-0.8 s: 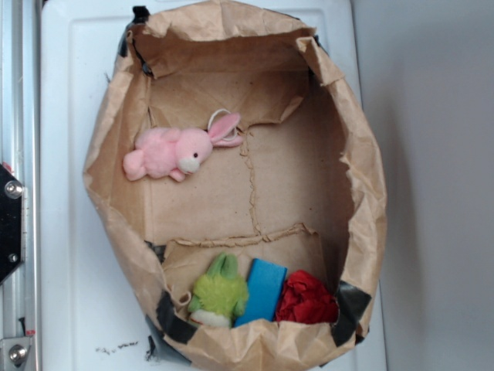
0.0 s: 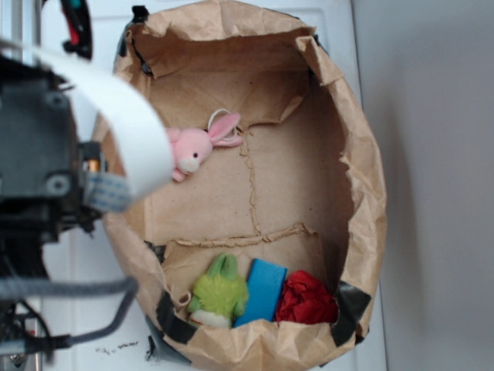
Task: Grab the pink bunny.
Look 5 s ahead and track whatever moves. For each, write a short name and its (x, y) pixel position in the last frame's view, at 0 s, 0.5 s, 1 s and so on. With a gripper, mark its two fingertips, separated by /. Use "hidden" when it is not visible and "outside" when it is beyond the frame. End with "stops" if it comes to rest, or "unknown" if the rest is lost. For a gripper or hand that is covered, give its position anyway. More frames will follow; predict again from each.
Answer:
pink plush bunny: (179, 150) (179, 150) (179, 150) (179, 150) (179, 150) (179, 150) (179, 150) (178, 152) (177, 155) (174, 157) (170, 158)
black robot gripper: outside outside (89, 211)/(96, 122) (153, 192)/(161, 104) (168, 185)/(176, 104) (175, 183)/(183, 109) (176, 187)/(184, 117) (176, 186)/(184, 128) (175, 179)/(181, 139) (172, 175)/(178, 142) (169, 178)/(174, 142)

